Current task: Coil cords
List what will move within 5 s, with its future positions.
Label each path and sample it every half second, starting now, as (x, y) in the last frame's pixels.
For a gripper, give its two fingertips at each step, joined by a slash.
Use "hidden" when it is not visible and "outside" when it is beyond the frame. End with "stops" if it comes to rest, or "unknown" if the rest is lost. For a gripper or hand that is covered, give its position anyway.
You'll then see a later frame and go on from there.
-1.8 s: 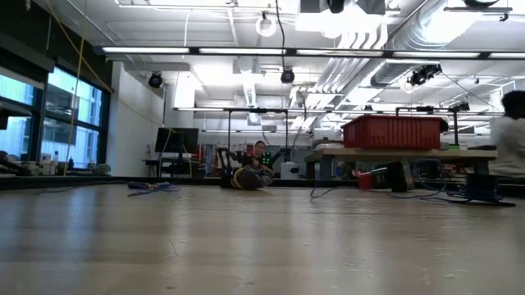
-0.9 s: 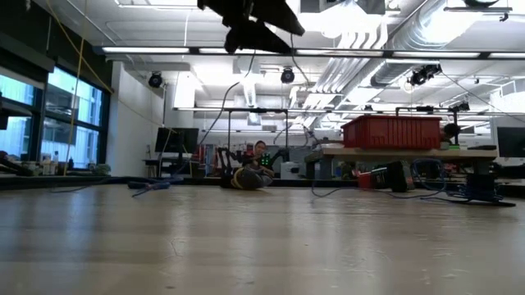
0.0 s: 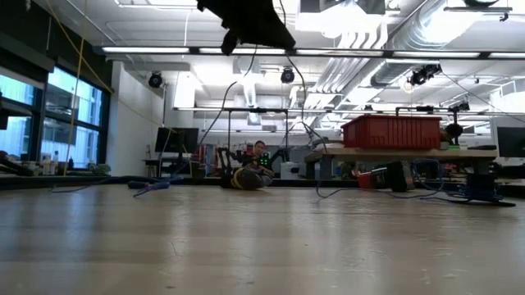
blue cord: (279, 147) (279, 143) (275, 137) (275, 127) (275, 130) (273, 138) (266, 143) (267, 134) (271, 139) (262, 150) (256, 152)
robot's left gripper: (292, 43)/(292, 43) outside outside outside outside outside outside (114, 29)/(117, 25) (90, 50)/(99, 42) (151, 24)/(158, 2) (272, 47)/(277, 33)
robot's right gripper: outside outside outside (277, 5)/(284, 24) (272, 27)/(276, 34) (302, 11)/(302, 11) (330, 7)/(330, 7) (330, 10)/(330, 10) (333, 13)/(333, 13) stops

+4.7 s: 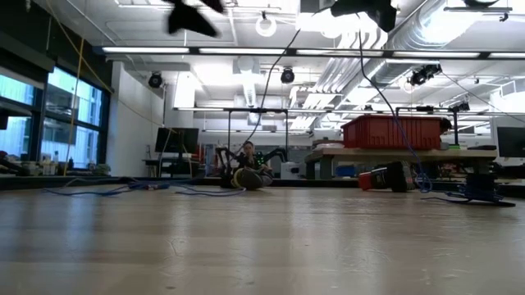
blue cord: (256, 152) (256, 152) (256, 152) (246, 156) (211, 170) (172, 159) (161, 142) (170, 133) (171, 134) (171, 140) (178, 159)
black cord spool: (481, 189) (481, 189) (481, 189) (481, 189) (337, 176) (212, 175) (179, 177) (196, 176) (199, 175) (199, 174) (203, 178)
robot's left gripper: (218, 33)/(223, 12) (284, 44)/(287, 32) (296, 33)/(298, 28) (272, 11)/(272, 11) outside outside outside outside outside outside outside
robot's right gripper: (333, 15)/(333, 15) (333, 13)/(333, 13) (333, 13)/(333, 13) (323, 1)/(324, 2) outside outside (306, 8)/(311, 20) (226, 76)/(235, 87) (193, 110)/(204, 116) (198, 114)/(198, 115) (219, 110)/(219, 110)

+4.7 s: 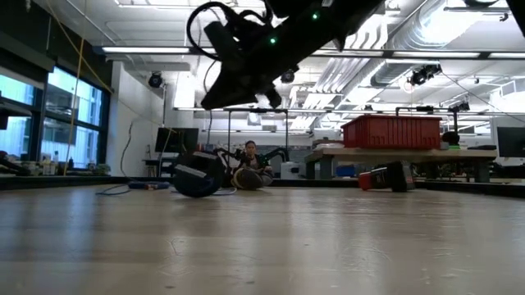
blue cord: (171, 143) (185, 163) (209, 158) (227, 151) (228, 149) (224, 155) (227, 158) (238, 155) (238, 154) (240, 155) (241, 160)
black cord spool: (199, 174) (215, 178) (272, 174) (334, 174) (335, 174) (325, 175) (319, 175) (319, 175) (316, 175) (320, 174) (338, 173)
robot's left gripper: outside outside outside outside (299, 34)/(306, 15) (282, 34)/(282, 33) (271, 40)/(271, 40) (283, 21)/(283, 20) (282, 18)/(282, 18) (288, 11)/(288, 11) (256, 34)/(259, 29)
robot's right gripper: (204, 109)/(204, 109) (248, 113)/(248, 113) (296, 38)/(296, 38) (319, 24)/(319, 24) (321, 12)/(321, 12) (321, 11)/(321, 11) outside (316, 9)/(319, 21) (312, 15)/(317, 30) (313, 26)/(313, 27) (325, 7)/(325, 7)

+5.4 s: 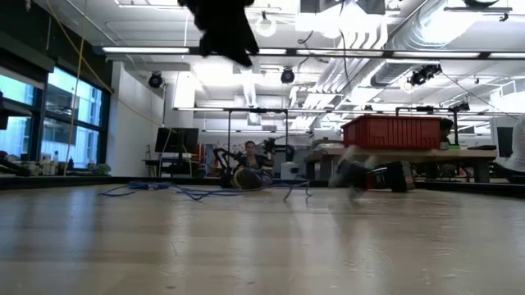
blue cord: (242, 164) (245, 162) (248, 161) (245, 160) (219, 160) (193, 160) (204, 169) (216, 179) (226, 186) stops
black cord spool: (353, 172) (348, 173) (343, 174) (355, 175) (438, 175) (520, 175) hidden hidden hidden hidden hidden
robot's left gripper: (250, 66)/(255, 55) (287, 72)/(292, 68) (294, 69)/(300, 64) (302, 59)/(303, 59) (231, 21)/(231, 21) outside outside (150, 34)/(152, 28) (215, 34)/(219, 16) (316, 101)/(325, 86) (352, 127)/(358, 124)
robot's right gripper: outside outside outside outside outside outside outside outside (447, 42)/(444, 50) outside outside

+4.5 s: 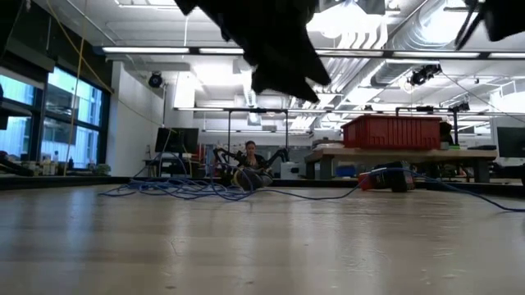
blue cord: (226, 186) (226, 186) (226, 186) (216, 183) (197, 171) (199, 161) (190, 160) (182, 159) (186, 157) (183, 159) (194, 155)
black cord spool: hidden hidden hidden (514, 175) (297, 169) (301, 102) (241, 73) (207, 43) (221, 13) (213, 7) (276, 4)
robot's left gripper: (316, 101)/(325, 86) (352, 127)/(358, 124) (392, 173)/(404, 178) (379, 164)/(379, 164) outside outside outside outside outside outside outside
robot's right gripper: outside outside outside outside (466, 26)/(470, 47) outside/(388, 5) outside outside outside outside outside

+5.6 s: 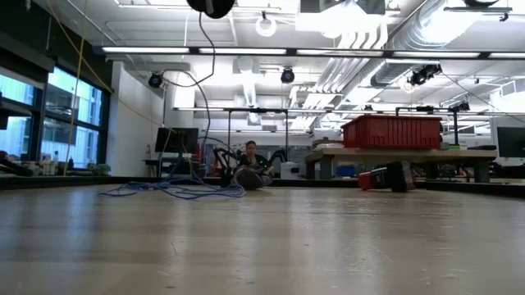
blue cord: (187, 154) (193, 154) (193, 154) (193, 154) (191, 154) (192, 154) (192, 154) (189, 155) (177, 163) (185, 170) (201, 172)
black cord spool: (211, 2) (261, 2) (255, 2) (249, 2) (262, 2) (241, 2) (262, 2) hidden hidden hidden hidden
robot's left gripper: outside outside outside outside outside outside outside outside outside (208, 23)/(216, 17) outside

